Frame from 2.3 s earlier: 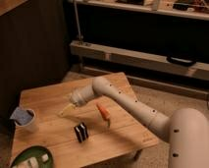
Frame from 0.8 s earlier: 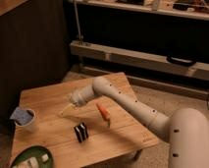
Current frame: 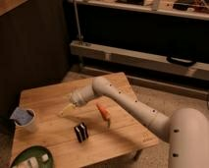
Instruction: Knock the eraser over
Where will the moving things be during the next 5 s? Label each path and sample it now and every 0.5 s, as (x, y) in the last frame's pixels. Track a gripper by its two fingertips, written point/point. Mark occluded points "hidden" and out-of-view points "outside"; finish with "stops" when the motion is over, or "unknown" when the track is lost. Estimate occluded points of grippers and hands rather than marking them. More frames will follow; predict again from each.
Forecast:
robot's right gripper: (61, 101)/(59, 116) (61, 101)/(58, 116) (66, 88)/(62, 103) (74, 89)/(73, 94) (77, 113)/(77, 115) (95, 120)/(94, 121) (100, 118)/(100, 120) (98, 115)/(98, 116) (88, 115)/(88, 116) (76, 120)/(75, 121) (80, 120)/(80, 121)

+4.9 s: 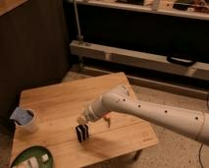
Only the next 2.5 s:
robot's right gripper: (79, 120)/(79, 121) (83, 122)/(82, 123) (82, 125)/(81, 126) (83, 126)/(82, 128) (85, 132)/(85, 133) (83, 131)/(83, 132)

